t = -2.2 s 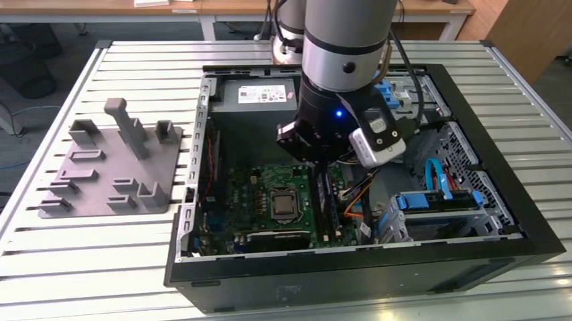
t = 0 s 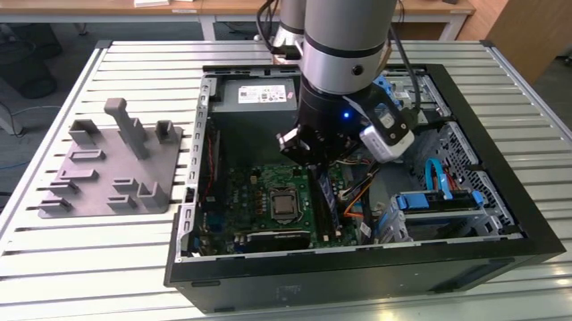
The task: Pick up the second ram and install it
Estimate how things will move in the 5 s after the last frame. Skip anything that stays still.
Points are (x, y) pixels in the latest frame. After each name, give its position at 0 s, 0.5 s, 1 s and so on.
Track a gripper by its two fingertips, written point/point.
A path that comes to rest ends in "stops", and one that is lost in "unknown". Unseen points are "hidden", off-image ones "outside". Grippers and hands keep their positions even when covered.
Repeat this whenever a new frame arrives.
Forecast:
blue RAM stick: (320, 168) (320, 169) (320, 172) (320, 176) (320, 179) (320, 180) (320, 180) (319, 182) (319, 183) stops
gripper: (319, 176)/(317, 176) (319, 178)/(316, 178) (318, 180)/(316, 180) (317, 184)/(315, 184) (317, 187)/(314, 187) (317, 187)/(314, 187) (317, 187)/(314, 187) (316, 189)/(314, 189) stops

